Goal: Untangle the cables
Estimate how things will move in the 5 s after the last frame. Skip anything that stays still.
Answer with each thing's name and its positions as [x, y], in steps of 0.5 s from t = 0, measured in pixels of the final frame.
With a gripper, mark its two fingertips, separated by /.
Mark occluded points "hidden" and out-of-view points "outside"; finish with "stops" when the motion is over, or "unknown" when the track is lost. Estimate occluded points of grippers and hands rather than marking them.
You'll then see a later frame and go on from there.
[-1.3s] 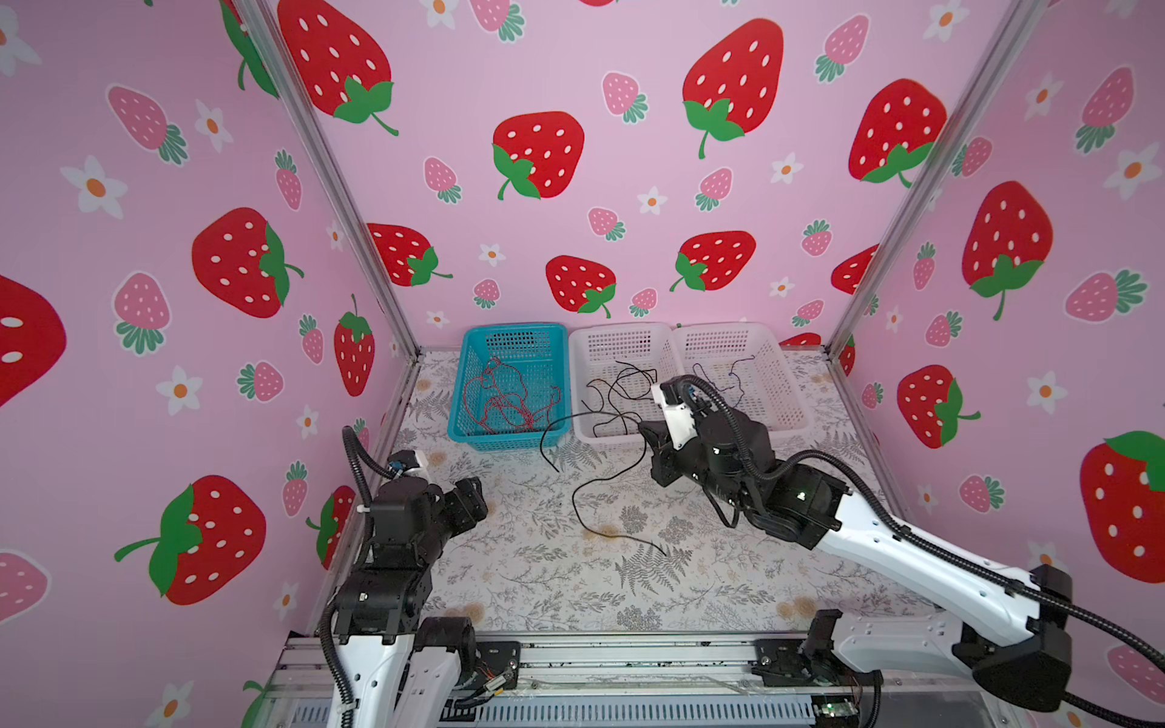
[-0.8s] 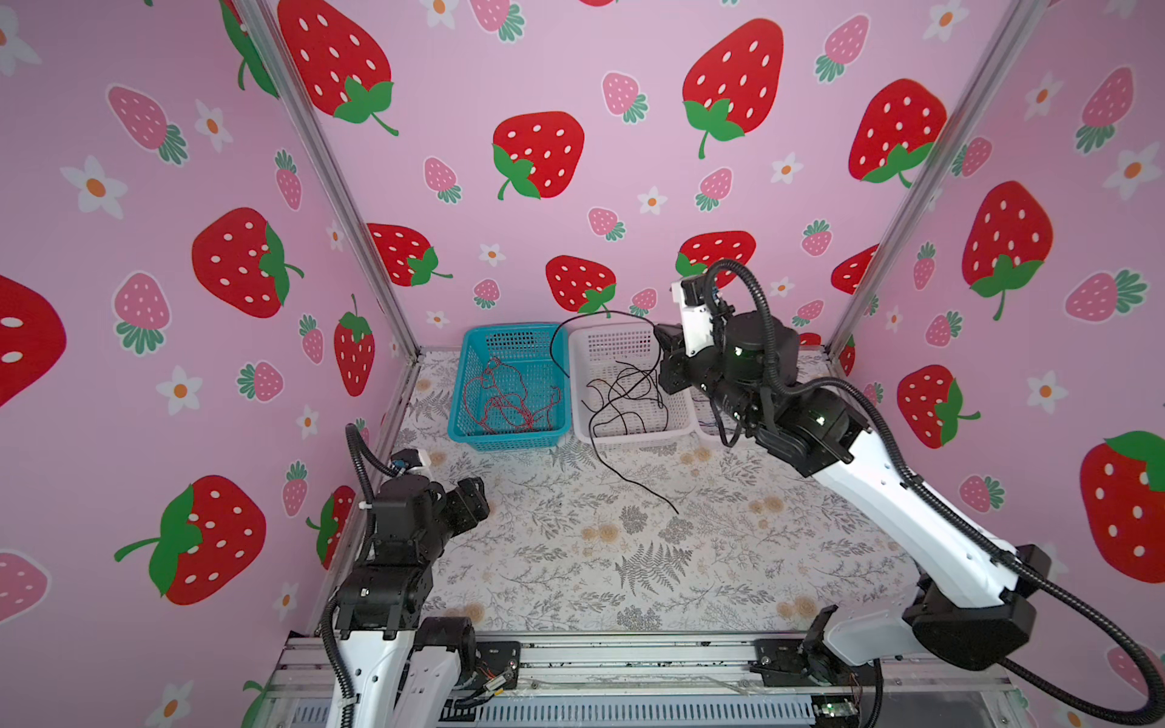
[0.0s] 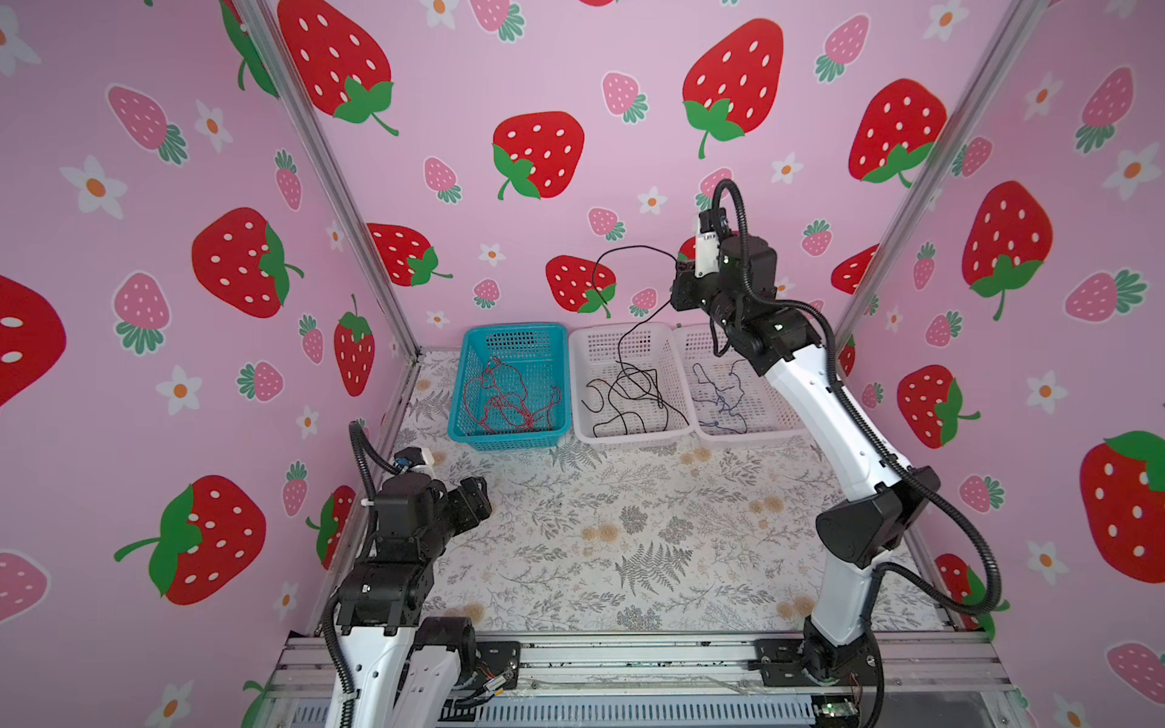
black cable: [630, 322] [623, 349] [624, 379] [628, 391] stops
robot's left gripper: [446, 498]/[484, 481] [447, 498]/[486, 482] [449, 498]/[486, 482] [450, 498]/[488, 482] [450, 500]/[496, 481] [453, 495]/[499, 479] [455, 473]/[502, 461] [457, 460]/[503, 454] [463, 459]/[507, 455] [454, 456]/[497, 448] [454, 456]/[497, 448]
robot's right gripper: [678, 263]/[679, 263] [660, 306]/[661, 306] [660, 351]/[660, 351] [662, 355]/[682, 354] [715, 383]/[762, 379] [759, 446]/[808, 451] [773, 450]/[823, 460] [781, 449]/[832, 462] [784, 449]/[835, 464] [784, 454]/[835, 471] [807, 451]/[855, 470]

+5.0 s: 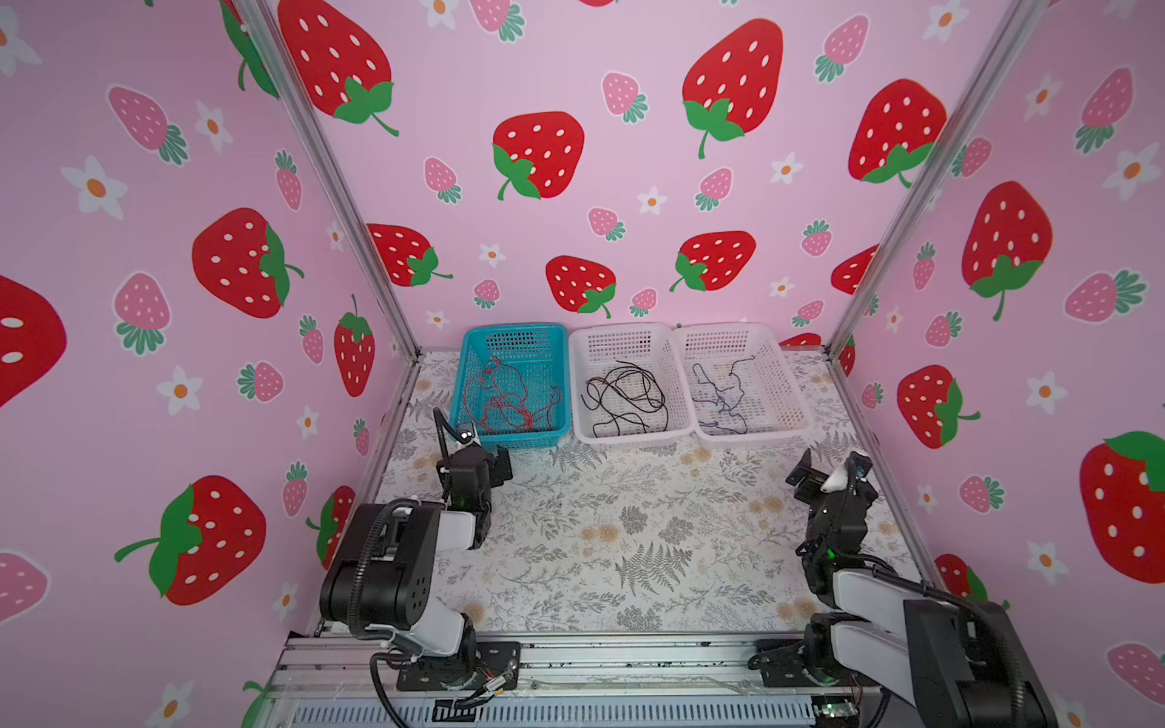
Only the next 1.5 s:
robot's right gripper: [807, 451]/[854, 470] [785, 447]/[833, 456] [768, 438]/[815, 441] [768, 440]/[814, 442]

